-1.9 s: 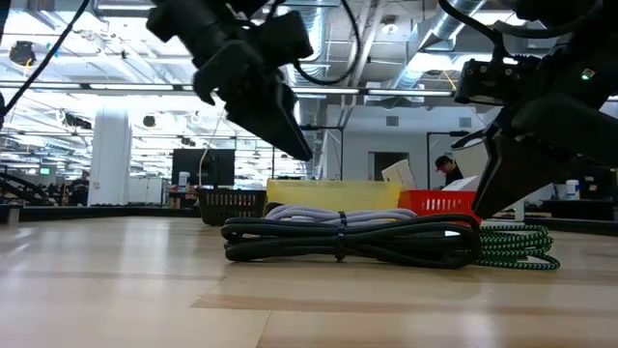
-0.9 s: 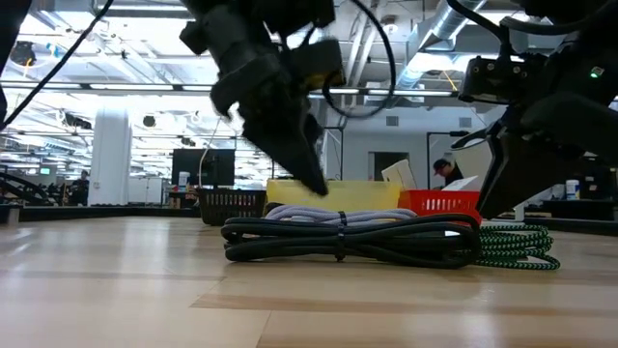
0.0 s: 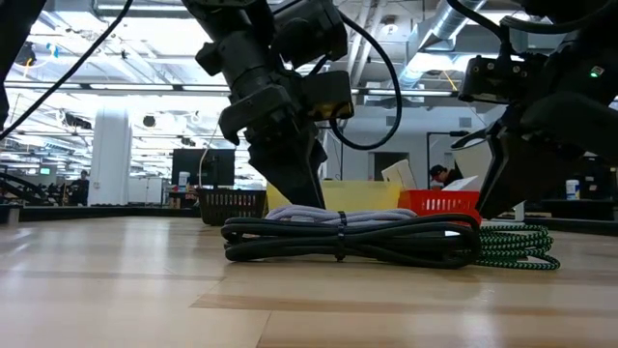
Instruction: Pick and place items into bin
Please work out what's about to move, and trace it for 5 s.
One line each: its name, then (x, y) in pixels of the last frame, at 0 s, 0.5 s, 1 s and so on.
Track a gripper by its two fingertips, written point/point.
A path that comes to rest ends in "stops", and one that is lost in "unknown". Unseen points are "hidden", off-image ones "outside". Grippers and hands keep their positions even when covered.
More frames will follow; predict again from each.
black cable bundle with red strap: hidden hidden hidden (328, 158) (335, 140) hidden hidden hidden hidden hidden hidden
robot's left gripper: (323, 222)/(320, 221) (323, 221)/(323, 221) (318, 207)/(318, 207) (318, 147)/(318, 147) (321, 141)/(321, 142) (325, 134)/(328, 141) (307, 104)/(313, 110) (286, 25)/(292, 28) (277, 27)/(281, 30) (271, 31)/(274, 34) (272, 32)/(275, 34)
robot's right gripper: (482, 217)/(479, 212) (482, 217)/(478, 212) (482, 217)/(478, 212) (482, 217)/(479, 213) (482, 217)/(479, 213) (482, 217)/(479, 213) (475, 207)/(473, 206) (490, 197)/(486, 201) (532, 170)/(525, 190) (516, 194)/(510, 216) (529, 246)/(514, 262)

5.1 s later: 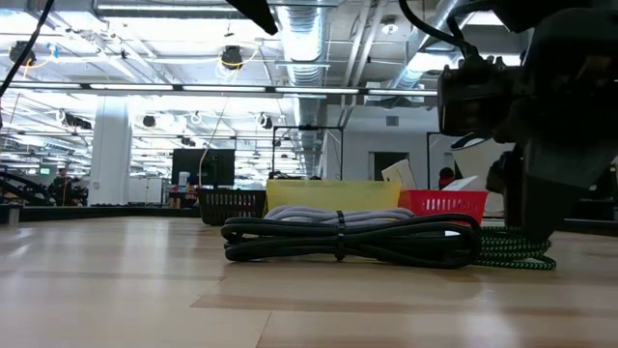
green braided cable bundle: (461, 246) (458, 246) (454, 242) (462, 238) (426, 180) (395, 148) (365, 117) hidden hidden hidden hidden
lavender cable bundle: (339, 219) (338, 218) (337, 217) (337, 214) (321, 185) (292, 203) (264, 220) stops
robot's left gripper: (272, 32)/(275, 34) (272, 32)/(275, 34) (272, 32)/(275, 34) (272, 33)/(275, 34) (272, 34)/(275, 35) (272, 34)/(275, 35) (272, 34)/(275, 35) (270, 35)/(273, 36) (268, 36)/(271, 37) (268, 39)/(269, 38) (254, 66)/(257, 70)
robot's right gripper: (528, 246)/(513, 261) (516, 245)/(505, 257) (511, 248)/(510, 249) (523, 242)/(523, 242) (503, 176)/(502, 177) (470, 129)/(470, 129) (415, 111)/(415, 111) (387, 125)/(388, 125) (381, 128)/(384, 128) (368, 121)/(371, 122) (403, 103)/(402, 106)

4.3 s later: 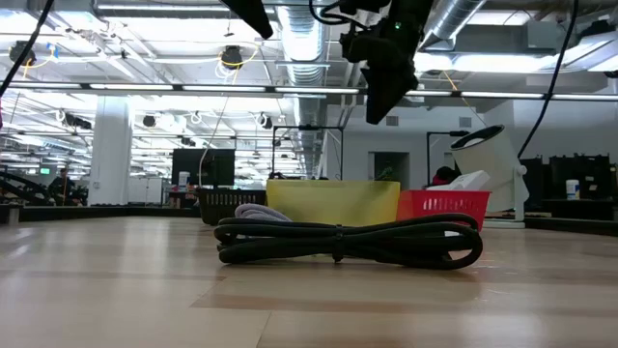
lavender cable bundle: (264, 220) (264, 220) (264, 220) (264, 220) (264, 220) (264, 220) (264, 220) (264, 220) (265, 221) (266, 222) (283, 215)
robot's left gripper: (269, 38)/(271, 37) (262, 48)/(265, 48) (255, 93)/(259, 96) (284, 88)/(280, 78) (270, 103)/(259, 87) (268, 161)/(249, 147) (274, 186)/(255, 176) (284, 205)/(267, 200) (282, 207)/(265, 202) (285, 236)/(266, 230) (280, 233)/(275, 232)
robot's right gripper: (370, 123)/(373, 124) (390, 116)/(391, 118) (418, 79)/(415, 81) (466, 80)/(464, 77) (504, 115)/(504, 112) (500, 119)/(502, 117) (504, 121)/(505, 119) (514, 119)/(514, 117) stops

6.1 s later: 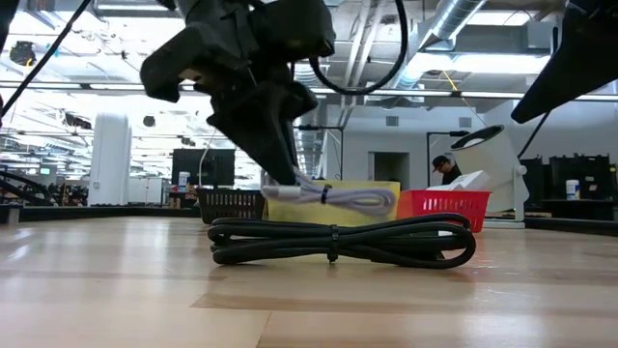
lavender cable bundle: (329, 196) (326, 129) (323, 102) hidden hidden hidden hidden hidden hidden hidden hidden
robot's left gripper: (294, 184)/(293, 184) (306, 106)/(306, 106) (309, 104)/(309, 104) (315, 105)/(316, 106) (313, 108)/(313, 106) (298, 117)/(292, 111) (300, 95)/(295, 79) (328, 144)/(331, 126) (325, 250)/(323, 248) (322, 252)/(321, 249) (327, 248)/(326, 248)
robot's right gripper: (515, 121)/(515, 120) (514, 120)/(514, 119) (514, 120)/(513, 119) (514, 120)/(514, 119) (514, 120)/(514, 119) (514, 120)/(514, 119) (527, 121)/(525, 120) (566, 110)/(559, 111) (583, 106)/(574, 107) stops

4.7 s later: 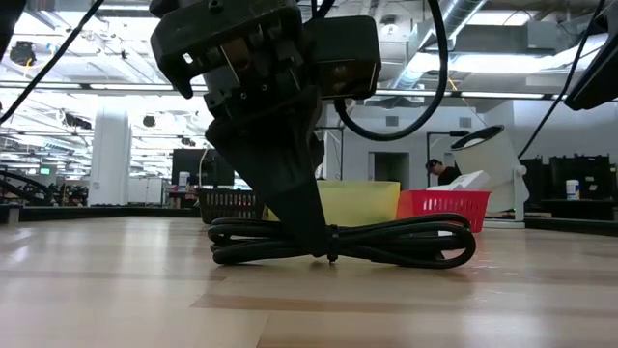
thick black cable bundle: (342, 241) (345, 238) (343, 208) (338, 161) (335, 125) (343, 135) (345, 139) hidden hidden hidden hidden
robot's left gripper: (322, 251)/(321, 249) (330, 246)/(330, 246) (326, 189)/(326, 190) (330, 106)/(330, 109) (321, 126)/(322, 129) (338, 137)/(339, 139) (337, 135)/(339, 140) (317, 141)/(318, 147) (272, 149)/(276, 154) (353, 69)/(359, 66) outside
robot's right gripper: (580, 106)/(571, 107) (580, 106)/(571, 107) (580, 106)/(571, 107) (580, 106)/(571, 107) (582, 106)/(573, 108) (583, 106)/(573, 108) (583, 106)/(573, 108) (585, 108)/(574, 108) (587, 103)/(573, 105) outside outside

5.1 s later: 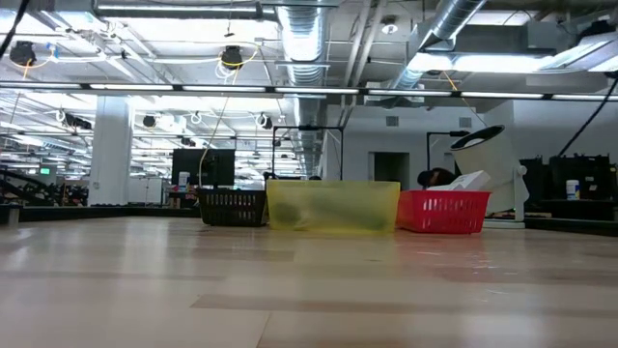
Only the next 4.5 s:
robot's left gripper: outside outside outside outside outside outside (118, 26)/(98, 8) (125, 48)/(107, 34) stops
robot's right gripper: outside outside outside outside outside outside outside outside (562, 49)/(545, 58) (525, 81)/(516, 90)

